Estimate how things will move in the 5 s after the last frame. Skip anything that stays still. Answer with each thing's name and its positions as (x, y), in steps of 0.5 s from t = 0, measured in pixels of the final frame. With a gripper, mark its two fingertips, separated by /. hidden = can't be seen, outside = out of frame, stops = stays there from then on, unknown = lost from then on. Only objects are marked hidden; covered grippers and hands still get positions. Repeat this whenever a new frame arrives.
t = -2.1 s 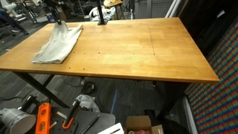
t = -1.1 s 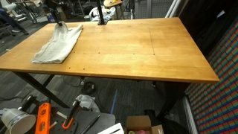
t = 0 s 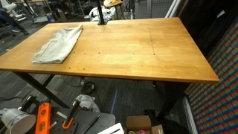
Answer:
gripper: (67, 17)/(60, 17) (73, 24)/(67, 24) (77, 28)/(72, 28) (79, 28)/(75, 28) (80, 27)/(77, 26) (83, 29)/(81, 28) (85, 28)/(83, 28) (85, 27)/(84, 26) (86, 28)/(85, 27) (86, 29)/(86, 27) (89, 27)/(89, 23)

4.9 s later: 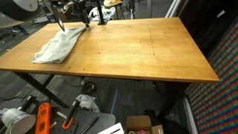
gripper: (89, 27)/(89, 24) (87, 25)/(86, 21) (86, 24)/(82, 23) (88, 24)/(80, 25) (95, 22)/(86, 23) (100, 25)/(91, 24) (100, 24)/(89, 23) (88, 21)/(75, 20) (55, 20)/(41, 18) (39, 19)/(27, 17) (43, 25)/(31, 25)

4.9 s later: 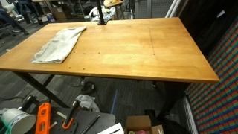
gripper: (42, 24)/(30, 24) (54, 27)/(42, 27) (66, 28)/(55, 28) (70, 33)/(60, 31) (75, 36)/(65, 33) (77, 37)/(68, 34) (82, 35)/(73, 33) (82, 35)/(73, 32) (81, 32)/(72, 29) (80, 22)/(72, 18) (67, 19)/(57, 17)

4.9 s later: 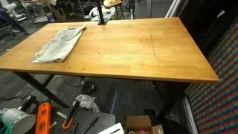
gripper: (72, 18)/(63, 15) (58, 22)/(47, 21) (59, 26)/(49, 25) (64, 27)/(55, 26) (68, 28)/(60, 27) (69, 31)/(63, 30) (67, 30)/(66, 30) (69, 25)/(68, 25) (71, 25)/(68, 24) (65, 23)/(57, 21) (63, 27)/(51, 27)

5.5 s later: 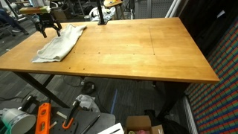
gripper: (59, 36)/(47, 38) (55, 42)/(41, 43) (41, 53)/(25, 53) (39, 53)/(23, 52) (45, 49)/(31, 48) (46, 54)/(40, 55) (42, 56)/(41, 56) (40, 59)/(38, 59) (40, 54)/(30, 56) (48, 29)/(34, 31) (64, 27)/(53, 27)

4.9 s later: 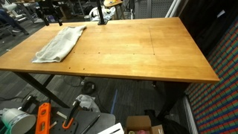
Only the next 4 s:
gripper: (61, 25)/(48, 26) (68, 33)/(62, 32) (69, 34)/(68, 34) (69, 39)/(67, 39) (71, 38)/(70, 38) (74, 38)/(72, 37) (77, 35)/(76, 35) (79, 30)/(78, 30) (75, 29)/(74, 28)

